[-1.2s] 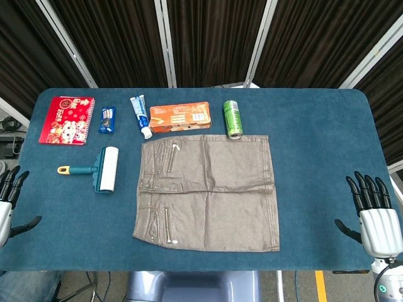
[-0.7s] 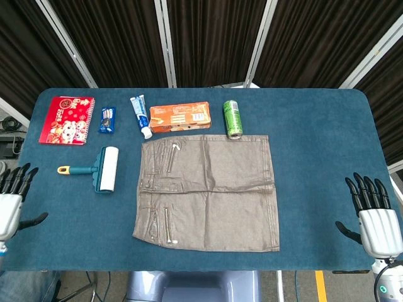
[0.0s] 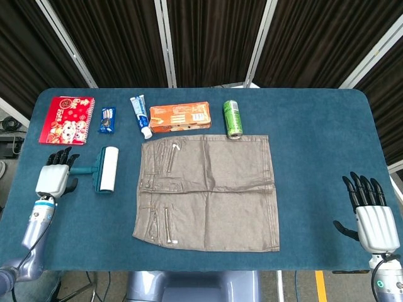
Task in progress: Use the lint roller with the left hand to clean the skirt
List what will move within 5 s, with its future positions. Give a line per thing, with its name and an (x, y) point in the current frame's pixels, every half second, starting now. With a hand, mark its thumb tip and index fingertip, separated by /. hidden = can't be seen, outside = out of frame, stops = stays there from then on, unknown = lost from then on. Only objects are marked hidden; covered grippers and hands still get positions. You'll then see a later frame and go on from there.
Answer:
teal and white lint roller: (94, 170) (94, 170) (94, 170) (94, 168) (102, 164) (121, 162) (147, 164) (168, 172) (193, 185) (207, 193) (191, 184)
left robot hand: (77, 179)/(79, 155) (85, 177)/(87, 158) (89, 174)/(91, 161) (90, 172)/(92, 162) (97, 169)/(100, 160) (115, 167)/(119, 156) (139, 167)/(146, 154) (163, 176)/(170, 163) (189, 189)/(196, 176) (204, 197)/(211, 185) (189, 187)/(195, 176)
right robot hand: (334, 221)/(343, 177) (335, 220)/(345, 175) (336, 219)/(346, 174) (337, 219)/(346, 174) (338, 218)/(348, 173) (342, 217)/(353, 171) (348, 215)/(363, 169) (353, 212)/(371, 167) (358, 211)/(378, 166) (361, 212)/(382, 166) (361, 212)/(382, 167)

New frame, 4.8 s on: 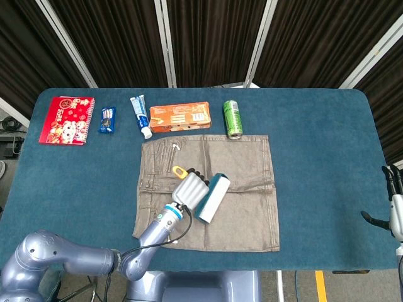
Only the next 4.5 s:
teal and white lint roller: (204, 192) (173, 171) (156, 162) (184, 174) (200, 182) (176, 171) (145, 163) (124, 162) (111, 162) (109, 164)
left robot hand: (201, 195)/(208, 184) (170, 175)/(176, 164) (154, 166)/(159, 155) (182, 178)/(188, 167) (197, 186)/(203, 176) (174, 175)/(179, 164) (143, 166)/(147, 155) (121, 165)/(126, 154) (109, 165)/(113, 149) (108, 165)/(112, 142)
right robot hand: (361, 212)/(383, 167) (360, 212)/(380, 167) (358, 211)/(378, 167) (361, 211)/(383, 166) (365, 212)/(388, 166) (363, 213)/(385, 167) (359, 213)/(379, 168) (354, 214)/(372, 168) (351, 215)/(368, 169) (350, 216)/(367, 170)

